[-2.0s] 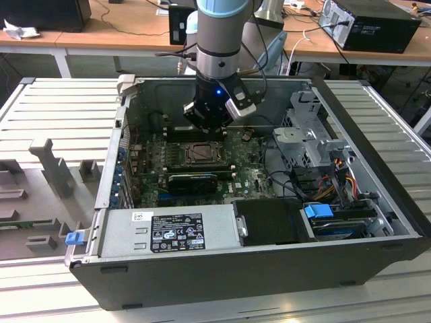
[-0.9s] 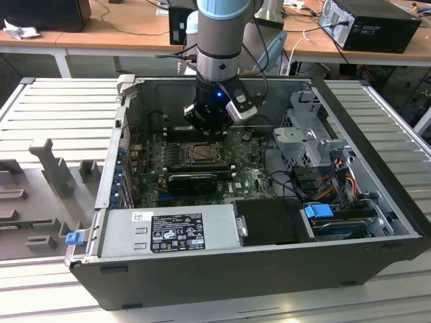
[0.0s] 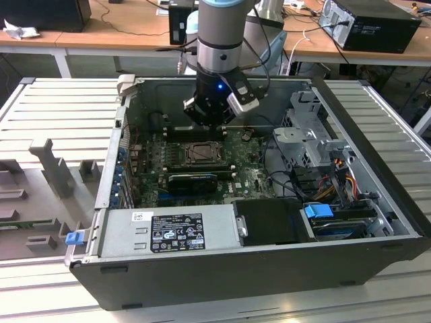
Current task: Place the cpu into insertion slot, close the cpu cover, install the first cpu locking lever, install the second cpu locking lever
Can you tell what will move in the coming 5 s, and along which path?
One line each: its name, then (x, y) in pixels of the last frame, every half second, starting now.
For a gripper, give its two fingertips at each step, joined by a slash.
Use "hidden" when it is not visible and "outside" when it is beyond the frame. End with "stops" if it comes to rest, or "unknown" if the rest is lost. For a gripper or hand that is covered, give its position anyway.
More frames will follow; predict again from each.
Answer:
gripper: (211, 138)/(211, 138) (212, 140)/(211, 140) (212, 144)/(212, 144) (212, 147)/(212, 147) (212, 151)/(211, 151) (212, 157)/(211, 157) (204, 158)/(204, 158) (197, 160)/(197, 160) (195, 162)/(194, 162) (190, 162)/(189, 162) (187, 163)/(187, 163)

